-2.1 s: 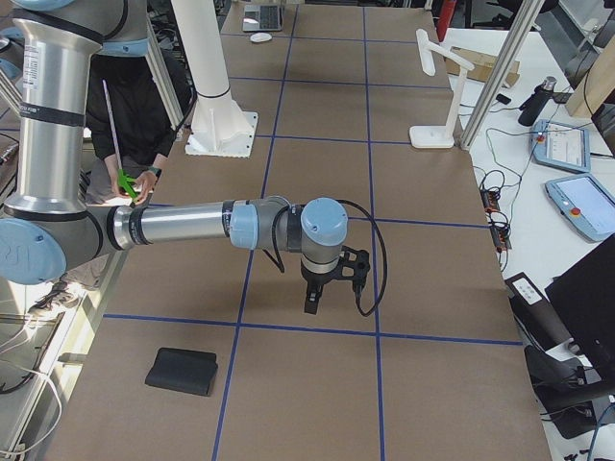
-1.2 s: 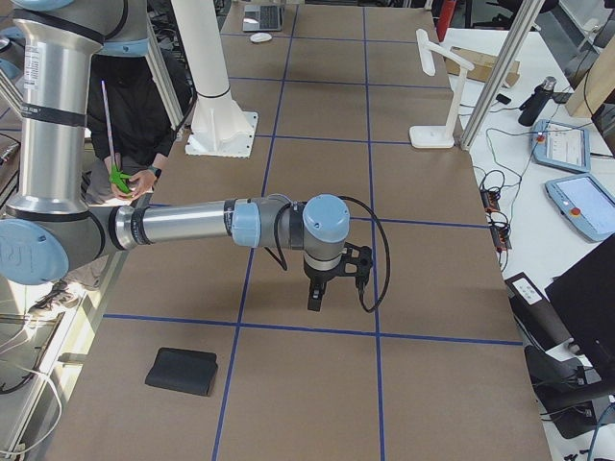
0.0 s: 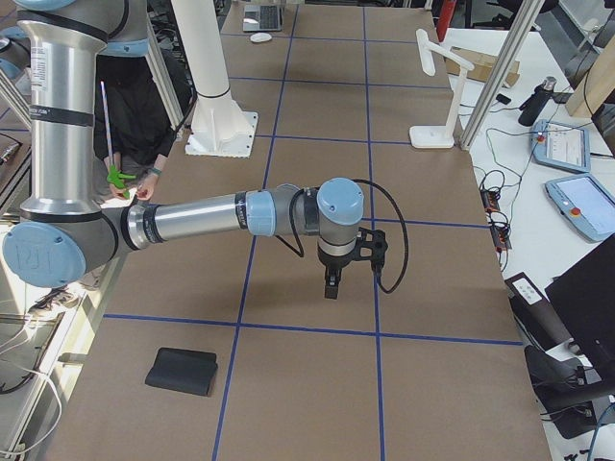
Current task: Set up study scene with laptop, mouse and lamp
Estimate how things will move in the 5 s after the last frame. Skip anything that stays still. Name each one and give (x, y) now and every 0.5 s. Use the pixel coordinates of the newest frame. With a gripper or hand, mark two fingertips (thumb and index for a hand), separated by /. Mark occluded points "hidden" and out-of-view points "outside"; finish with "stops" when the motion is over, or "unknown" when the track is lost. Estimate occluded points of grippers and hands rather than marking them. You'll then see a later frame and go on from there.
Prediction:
grey laptop: (265, 16) (265, 16) (265, 16) (265, 16) (265, 16) (265, 16) (265, 16) (265, 16) (265, 16) (271, 13) (279, 9)
green-handled reacher stick: (111, 146) (110, 146) (110, 146) (110, 146) (110, 146) (109, 146) (109, 146) (106, 151) (102, 157) (106, 184) (114, 221)
hand on the right: (137, 189)/(138, 200) (135, 185)/(134, 195) (132, 181)/(129, 190) (132, 181)/(128, 189) (127, 176)/(122, 186) (124, 175)/(119, 185) (123, 176)/(117, 187) (125, 176)/(119, 188) (127, 177)/(122, 188) (130, 179)/(126, 191) (132, 184)/(130, 195)
robot's right gripper: (335, 260)/(332, 293) (333, 261)/(329, 294) (330, 262)/(325, 295) (330, 256)/(326, 289) (331, 254)/(328, 287) (333, 250)/(329, 283) stops

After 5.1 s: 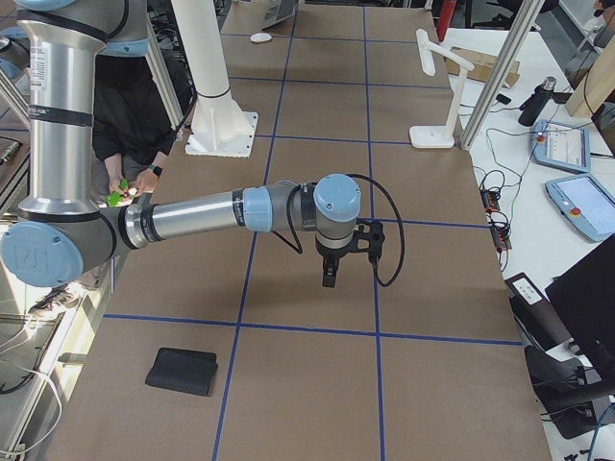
grey laptop: (281, 8) (299, 2) (322, 9) (331, 24) (329, 46) (327, 67) (334, 78) (341, 85) (348, 91) (356, 98) (362, 102)
hand on the left: (121, 184)/(122, 195) (121, 184)/(122, 195) (121, 184)/(122, 195) (121, 184)/(122, 195) (121, 184)/(121, 195) (120, 184)/(121, 195) (120, 184)/(112, 194) (121, 185)/(109, 194) stops
robot's left gripper: outside outside outside outside outside (348, 18)/(350, 18) (356, 34)/(357, 34) (363, 41)/(364, 41) (373, 50)/(374, 50) (381, 58)/(383, 58) (388, 64)/(389, 64)

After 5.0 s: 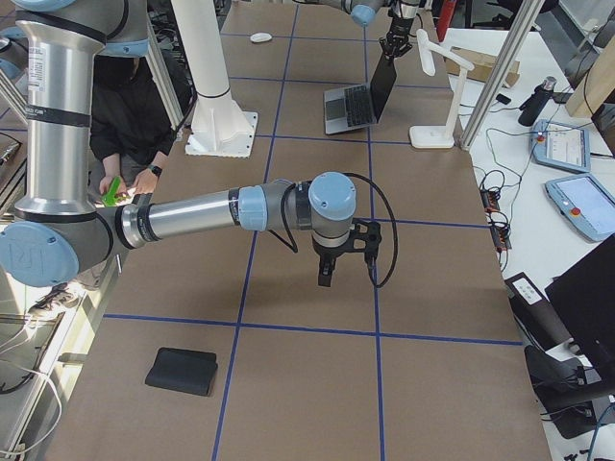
green-handled reacher stick: (114, 221) (119, 215) (120, 213) (121, 212) (122, 211) (124, 210) (126, 208) (126, 205) stops
hand on the left: (123, 186)/(106, 194) (124, 188)/(108, 196) (123, 188)/(111, 197) (123, 188)/(113, 199) (122, 187)/(116, 200) (123, 187)/(118, 199) (123, 187)/(119, 199) stops
robot's left gripper: (387, 63)/(388, 63) (390, 67)/(391, 68) (389, 71)/(391, 71) (383, 66)/(401, 68) (377, 47)/(398, 49) (360, 41)/(378, 45) (343, 38)/(352, 46) (334, 26)/(337, 36) (332, 22)/(334, 32) stops
robot's right gripper: (331, 246)/(327, 279) (331, 247)/(326, 280) (331, 247)/(326, 280) (331, 248)/(326, 280) (331, 247)/(326, 280) (317, 250)/(313, 283) (278, 271)/(279, 305) (243, 302)/(253, 335) (228, 327)/(241, 358) (222, 338)/(234, 370) (215, 344)/(226, 375)

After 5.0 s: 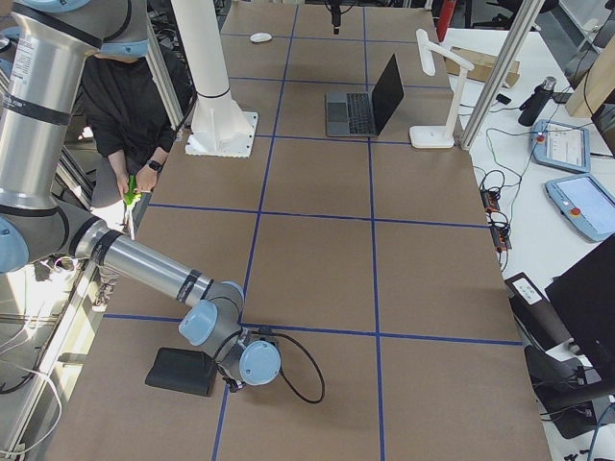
black mouse pad: (182, 371) (182, 371) (182, 371) (181, 371) (180, 371) (179, 371) (176, 367) (179, 363) (207, 335) (256, 280) (282, 245)
hand on the left: (128, 188)/(124, 200) (127, 189)/(123, 200) (126, 190)/(123, 201) (123, 178)/(119, 186) (113, 139)/(110, 138) (103, 101)/(101, 91) (98, 81)/(96, 70) (96, 75)/(93, 66) (104, 109)/(100, 106) (124, 182)/(119, 192) (128, 190)/(123, 201)
robot's right gripper: (215, 344)/(227, 375) (213, 345)/(224, 377) (214, 348)/(225, 380) (211, 351)/(220, 382) (202, 354)/(210, 386) (195, 356)/(203, 388) (196, 359)/(202, 380) (200, 363)/(200, 363) (219, 316)/(219, 316) (265, 261)/(265, 261) (293, 233)/(293, 233)

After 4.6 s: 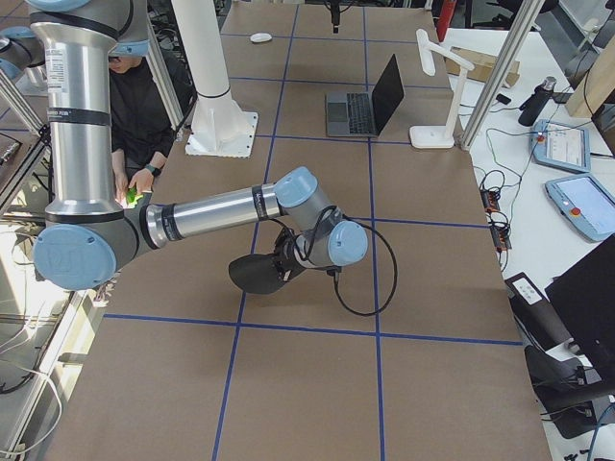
black mouse pad: (262, 274) (285, 241) (307, 207) (317, 199) (326, 195) (333, 184) (340, 172) (342, 165) (341, 160) (340, 156) (340, 155)
hand on the right: (131, 184)/(137, 196) (132, 184)/(138, 195) (132, 184)/(138, 195) (132, 184)/(138, 195) (132, 182)/(137, 194) (132, 182)/(137, 193) (132, 181)/(137, 192) (126, 172)/(129, 184) (114, 158)/(113, 170) (101, 143)/(97, 155) (112, 169)/(116, 186)
robot's left gripper: (332, 21)/(334, 30) (332, 19)/(334, 29) (333, 16)/(335, 26) (340, 5)/(340, 15) stops
robot's right gripper: (270, 257)/(270, 257) (295, 229)/(295, 229) (311, 188)/(311, 189) (316, 171)/(316, 171) (330, 174)/(330, 174) (343, 161)/(343, 162) (352, 151)/(352, 151) (357, 146)/(357, 146) (357, 141)/(357, 141) stops

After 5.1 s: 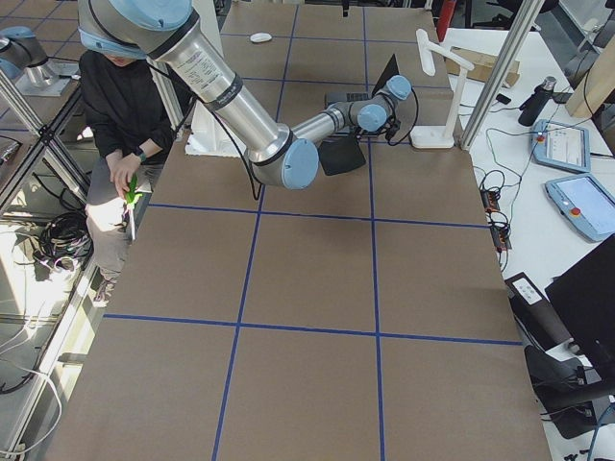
green-handled reacher stick: (132, 205) (131, 205) (131, 205) (131, 205) (128, 216) (121, 236) (111, 257) (65, 280) (32, 331) (4, 375) hidden
hand on the left: (130, 186)/(124, 198) (128, 187)/(124, 199) (127, 188)/(125, 199) (127, 187)/(125, 199) (126, 192)/(122, 204) (122, 203)/(115, 213) (115, 214)/(105, 222) (79, 222)/(70, 236) outside outside outside
hand on the right: (114, 176)/(121, 193) (123, 179)/(127, 193) (133, 181)/(132, 193) (133, 179)/(135, 193) (129, 182)/(133, 197) (125, 195)/(128, 208) (123, 204)/(126, 215) (135, 184)/(141, 197) outside outside outside
robot's left gripper: (342, 2)/(344, 13) (343, 2)/(344, 13) (343, 2)/(344, 13) (343, 2)/(344, 13) (342, 1)/(342, 12) outside/(325, 9) outside/(301, 4) (284, 1)/(286, 11) (274, 8)/(274, 18) (270, 14)/(270, 24) (270, 18)/(269, 27)
robot's right gripper: (353, 139)/(353, 139) (357, 141)/(356, 141) (358, 139)/(358, 139) (373, 123)/(369, 137) (395, 133)/(394, 153) (399, 157)/(396, 179) (373, 168)/(372, 190) (351, 177)/(351, 199) stops

